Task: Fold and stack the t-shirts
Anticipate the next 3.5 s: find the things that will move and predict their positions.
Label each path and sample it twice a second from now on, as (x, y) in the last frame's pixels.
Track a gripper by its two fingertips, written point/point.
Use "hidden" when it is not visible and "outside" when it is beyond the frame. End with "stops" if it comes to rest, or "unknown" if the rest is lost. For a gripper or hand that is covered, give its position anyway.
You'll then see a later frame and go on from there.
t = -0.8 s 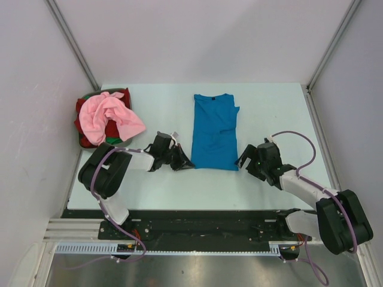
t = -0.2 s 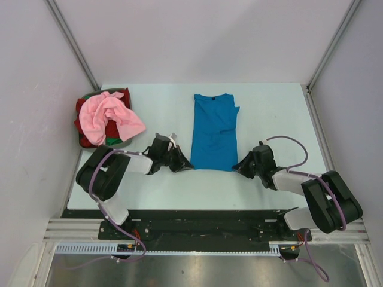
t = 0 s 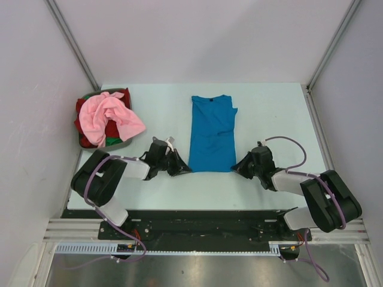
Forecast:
blue t-shirt: (212, 135) (208, 154) (208, 149) (208, 141) (209, 138) (208, 134) (207, 129) (207, 129)
robot's left gripper: (191, 170)/(191, 170) (185, 194)/(185, 194) (189, 174)/(189, 174) (189, 145)/(189, 145) (189, 132)/(189, 132) (187, 119)/(187, 119) (178, 121)/(190, 110) (169, 121)/(183, 110)
robot's right gripper: (232, 168)/(232, 168) (229, 192)/(229, 192) (228, 174)/(228, 174) (233, 146)/(233, 146) (227, 123)/(227, 123) (227, 117)/(227, 117) (217, 103)/(230, 112) (224, 97)/(241, 103)

